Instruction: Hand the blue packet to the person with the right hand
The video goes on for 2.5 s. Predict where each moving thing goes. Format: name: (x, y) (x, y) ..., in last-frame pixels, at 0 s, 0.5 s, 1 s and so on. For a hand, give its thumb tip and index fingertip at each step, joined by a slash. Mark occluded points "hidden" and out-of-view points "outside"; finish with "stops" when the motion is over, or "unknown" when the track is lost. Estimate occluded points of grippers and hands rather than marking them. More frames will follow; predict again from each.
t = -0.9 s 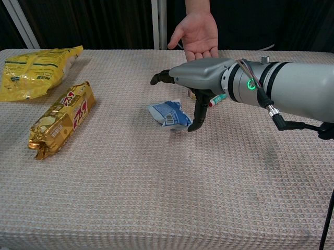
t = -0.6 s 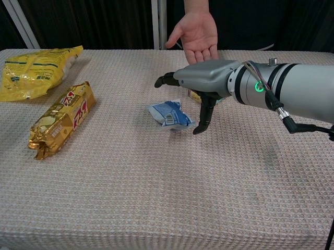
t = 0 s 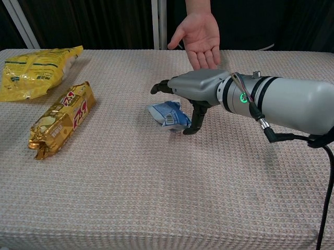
blue and white packet: (169, 116) (173, 113) (197, 25) (206, 29) (207, 39) (207, 37)
grey robot hand: (185, 132)/(152, 92) (171, 119)/(162, 107) (191, 29)/(181, 23) (202, 34)/(196, 20) (216, 51)/(212, 5) outside
human hand: (170, 47)/(197, 70) (169, 49)/(195, 71) (164, 48)/(192, 73) (169, 42)/(199, 64) (175, 44)/(197, 59) (175, 43)/(194, 56)

